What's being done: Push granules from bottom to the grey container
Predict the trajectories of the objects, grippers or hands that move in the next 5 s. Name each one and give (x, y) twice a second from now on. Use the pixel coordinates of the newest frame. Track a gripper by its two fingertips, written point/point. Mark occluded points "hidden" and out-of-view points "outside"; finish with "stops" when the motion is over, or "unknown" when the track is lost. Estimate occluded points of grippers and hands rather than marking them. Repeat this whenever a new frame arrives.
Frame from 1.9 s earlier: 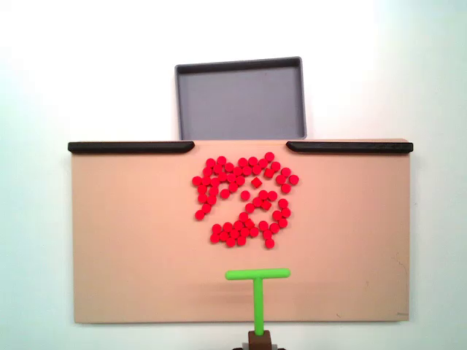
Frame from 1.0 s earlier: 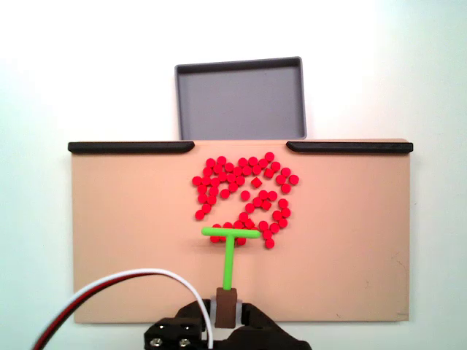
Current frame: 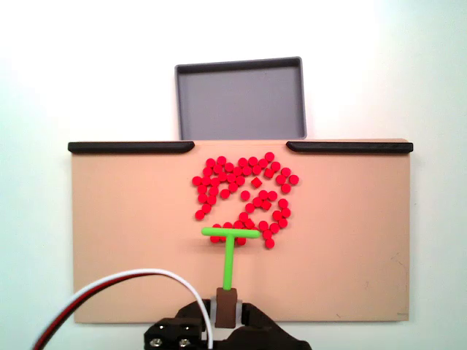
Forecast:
green T-shaped pusher: (228, 270) (228, 270) (233, 290) (237, 302) (239, 299) (241, 296) (242, 291) (243, 285) (244, 276) (244, 265) (244, 255)
black robot gripper: (213, 302)/(240, 303) (212, 302)/(239, 303) (218, 323)/(245, 325) (223, 335)/(250, 336) (226, 331)/(252, 332) (229, 327)/(254, 328) (230, 322)/(256, 323) (231, 315)/(257, 316) (232, 306)/(257, 306) (232, 295)/(258, 296) (233, 286)/(258, 286)

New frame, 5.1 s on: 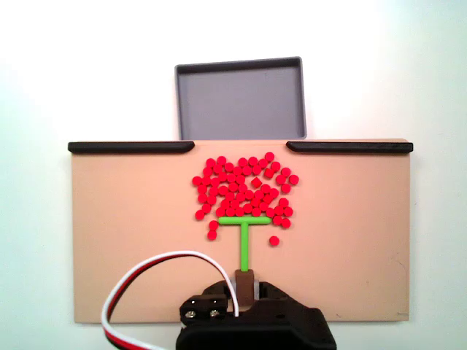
green T-shaped pusher: (244, 253) (244, 245) (244, 239) (244, 236) (245, 233) (245, 244) (243, 259) (239, 281) (236, 296) (235, 300) (236, 300)
black robot gripper: (233, 284)/(258, 284) (233, 275)/(258, 276) (232, 269)/(258, 270) (233, 266)/(258, 267) (233, 263)/(258, 264) (233, 275)/(259, 275) (230, 291)/(257, 292) (224, 316)/(253, 317) (221, 332)/(250, 333) (220, 335)/(250, 337) (221, 335)/(251, 337)

